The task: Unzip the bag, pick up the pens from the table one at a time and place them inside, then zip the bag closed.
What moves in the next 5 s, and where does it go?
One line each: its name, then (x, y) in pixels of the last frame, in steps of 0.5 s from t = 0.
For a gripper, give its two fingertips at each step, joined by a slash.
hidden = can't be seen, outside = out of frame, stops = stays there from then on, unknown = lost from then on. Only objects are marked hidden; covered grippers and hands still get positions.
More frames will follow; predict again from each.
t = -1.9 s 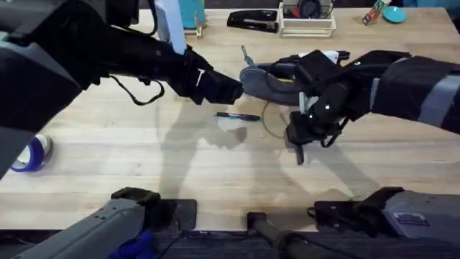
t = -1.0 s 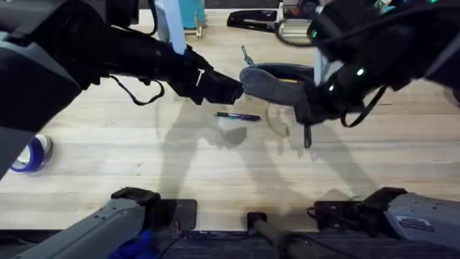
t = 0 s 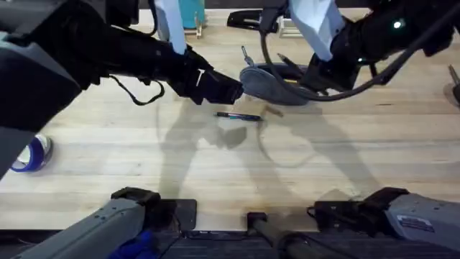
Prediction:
black pen: (303, 74) (298, 65) (292, 69) (286, 73) (286, 76) (285, 78) hidden hidden hidden hidden hidden
robot's left gripper: (210, 68)/(236, 86) (210, 68)/(236, 86) (210, 68)/(236, 86) (210, 68)/(236, 86) (210, 68)/(236, 86) (210, 68)/(236, 86) (210, 68)/(236, 86) (210, 69)/(236, 87) (196, 68)/(219, 88) (185, 65)/(203, 95) (175, 62)/(192, 96)
robot's right gripper: (299, 75)/(299, 75) (295, 66)/(295, 66) (285, 73)/(285, 73) (282, 79)/(282, 79) (280, 83)/(280, 73) (279, 93)/(281, 63) (281, 74)/(293, 40) (279, 79)/(299, 44) (266, 89)/(285, 54) (243, 105)/(260, 69) (233, 119)/(247, 88)

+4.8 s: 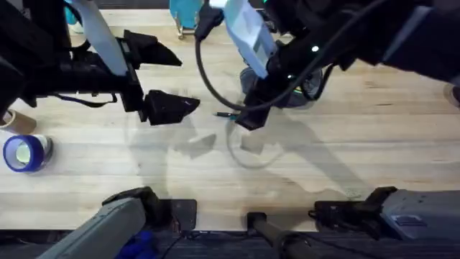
black pen with teal clip: (237, 116) (237, 116) (237, 116) (237, 116) (238, 117) (238, 119) (239, 122) (238, 105) (247, 83) (275, 66) (289, 65)
robot's right gripper: (237, 114)/(252, 81) (228, 126)/(241, 99) (228, 133)/(240, 107) (231, 130)/(240, 110) (236, 120)/(236, 119) (236, 120)/(236, 120) (236, 122)/(236, 121) (235, 105)/(235, 105) (238, 81)/(238, 81) (272, 65)/(272, 65) (305, 48)/(305, 48)

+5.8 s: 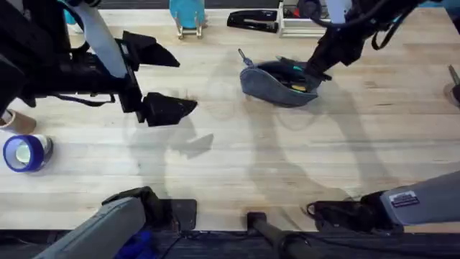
black pen with teal clip: (304, 68) (296, 81) (290, 85) stops
robot's left gripper: (174, 64)/(191, 98) (174, 64)/(191, 98) (174, 64)/(191, 98) (174, 64)/(191, 98) (174, 62)/(191, 97) (172, 30)/(190, 69) (189, 27)/(199, 59) (210, 45)/(216, 73) (214, 52)/(219, 78) stops
robot's right gripper: (301, 68)/(301, 68) (292, 78)/(292, 78) (287, 87)/(290, 78) (285, 94)/(291, 71) (286, 88)/(296, 65) (287, 70)/(305, 52) (271, 51)/(295, 35) (263, 53)/(289, 38) (262, 51)/(290, 40) (256, 39)/(287, 33) (243, 22)/(282, 12)

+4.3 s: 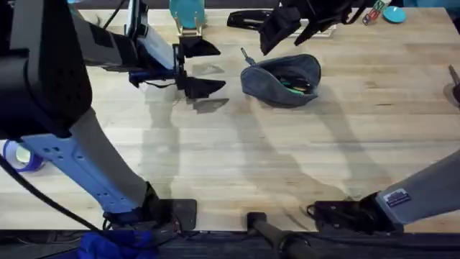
robot's right gripper: (260, 49)/(290, 40) (248, 21)/(284, 15) (242, 22)/(282, 10) (238, 37)/(275, 28) (235, 43)/(270, 35) (232, 57)/(265, 47) (229, 64)/(261, 54) (231, 64)/(258, 56) (242, 62)/(246, 61) (244, 62)/(245, 62) (246, 60)/(247, 60)

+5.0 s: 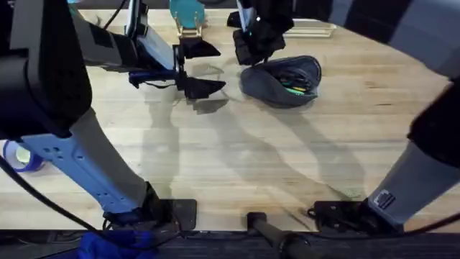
robot's left gripper: (214, 53)/(219, 79) (214, 53)/(219, 79) (215, 53)/(219, 78) (234, 59)/(235, 86) (251, 64)/(251, 93) (257, 61)/(258, 88) (257, 72)/(257, 73) stops
robot's right gripper: (246, 60)/(247, 60) (251, 54)/(251, 54) (251, 54)/(251, 54) (251, 54)/(251, 54) (251, 54)/(251, 54) (251, 54)/(251, 54) (251, 55)/(251, 55) (251, 55)/(251, 55) (258, 58)/(259, 58) (266, 59)/(266, 59) (285, 60)/(286, 60)

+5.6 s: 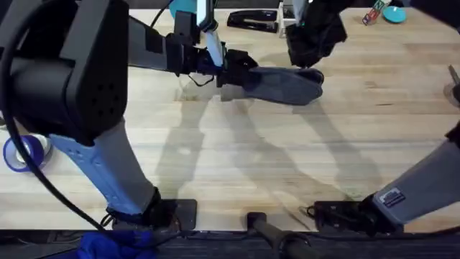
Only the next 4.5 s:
robot's left gripper: (256, 71)/(256, 71) (255, 71)/(255, 71) (252, 69)/(252, 69) (252, 69)/(252, 69) (252, 69)/(252, 69) (247, 53)/(252, 79) (249, 44)/(254, 69) (256, 27)/(262, 57) (269, 41)/(275, 68) (276, 51)/(279, 82)
robot's right gripper: (303, 61)/(304, 61) (338, 56)/(338, 55) (340, 56)/(340, 56) (321, 59)/(359, 54) (311, 56)/(352, 54) (314, 47)/(356, 48) (314, 48)/(357, 49) (314, 49)/(357, 51) (312, 50)/(354, 53) (316, 49)/(356, 57)

